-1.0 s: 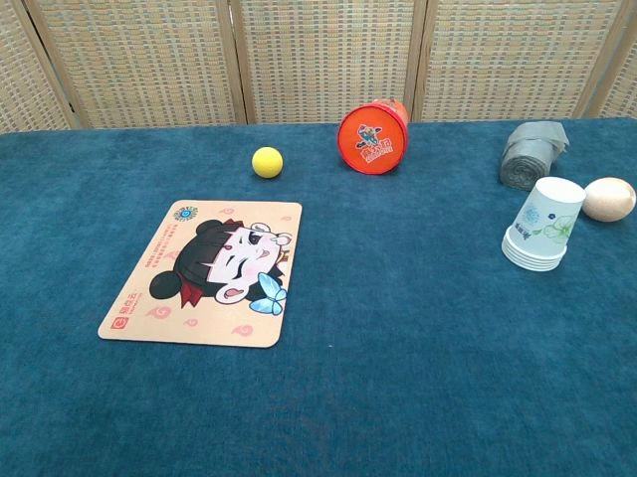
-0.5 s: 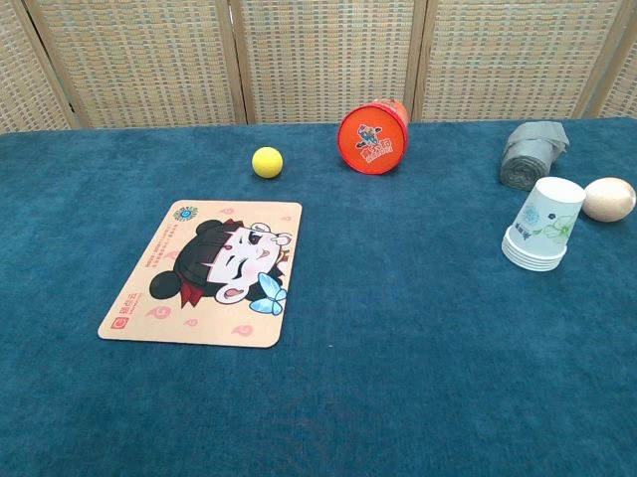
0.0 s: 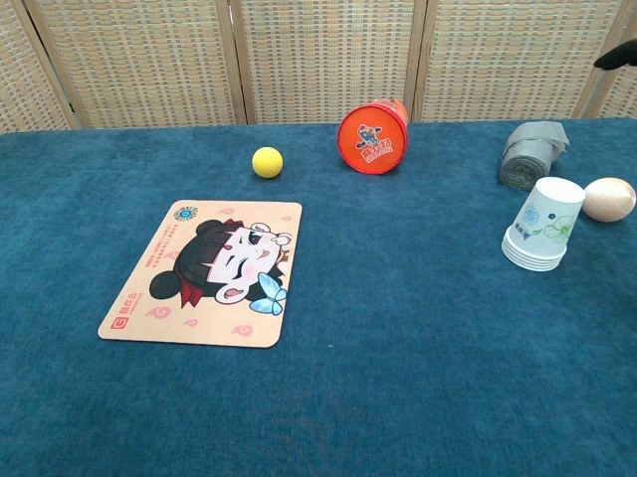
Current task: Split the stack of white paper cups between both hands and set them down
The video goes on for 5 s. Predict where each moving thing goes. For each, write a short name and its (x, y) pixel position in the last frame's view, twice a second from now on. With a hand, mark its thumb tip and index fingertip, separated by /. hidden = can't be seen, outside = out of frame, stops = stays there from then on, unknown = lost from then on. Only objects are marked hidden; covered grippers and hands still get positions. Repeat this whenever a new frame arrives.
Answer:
white paper cup with green flower: (546, 217) (546, 217) (546, 217) (536, 210) (448, 149) (378, 118) (346, 104) (339, 101) (337, 101) (345, 99) (352, 100)
stack of white paper cups with blue flower: (540, 228) (540, 228) (540, 228) (528, 222) (436, 161) (363, 128) (329, 112) (321, 109) (320, 109) (327, 105) (335, 103)
left robot hand: outside outside outside outside outside (69, 67)/(85, 0) (116, 95)/(141, 0) (216, 115)/(250, 28) (250, 114)/(285, 31) (267, 86)/(293, 40) (276, 76)/(292, 49)
right robot hand: (635, 134)/(595, 65) (580, 219)/(523, 146) (563, 229)/(516, 172) (547, 217)/(526, 178) (470, 145)/(456, 106) (393, 103)/(395, 81) (357, 82)/(366, 72) (351, 76)/(361, 72) (351, 75)/(360, 72) (359, 74)/(367, 73) (368, 77)/(375, 76)

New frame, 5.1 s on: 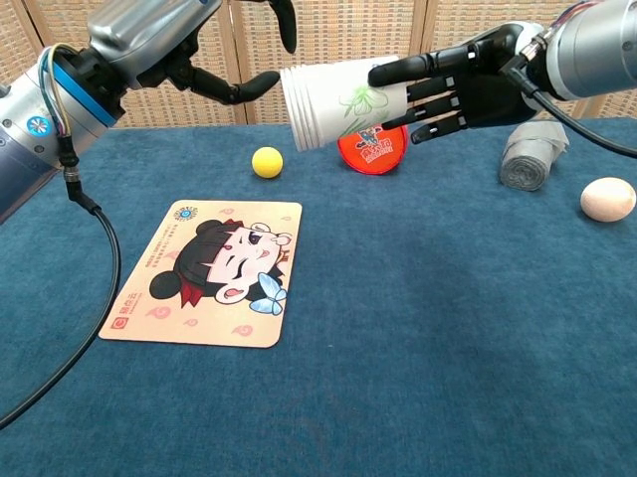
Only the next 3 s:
white paper cup with green flower: (353, 100) (361, 99) (366, 100) (395, 97) (463, 103) (512, 167) (531, 214)
stack of white paper cups with blue flower: (336, 103) (345, 101) (341, 102) (294, 103) (126, 118) (63, 179) (66, 223)
left robot hand: (278, 75)/(292, 51) (294, 71)/(304, 59) (292, 76)/(303, 63) (248, 73)/(262, 60) (100, 82)/(126, 66) (56, 142)/(71, 137) (65, 183)/(108, 137)
right robot hand: (369, 78)/(376, 77) (377, 82)/(384, 79) (382, 78)/(388, 79) (410, 77)/(417, 76) (478, 88)/(481, 75) (526, 166)/(515, 132) (569, 203)/(519, 131)

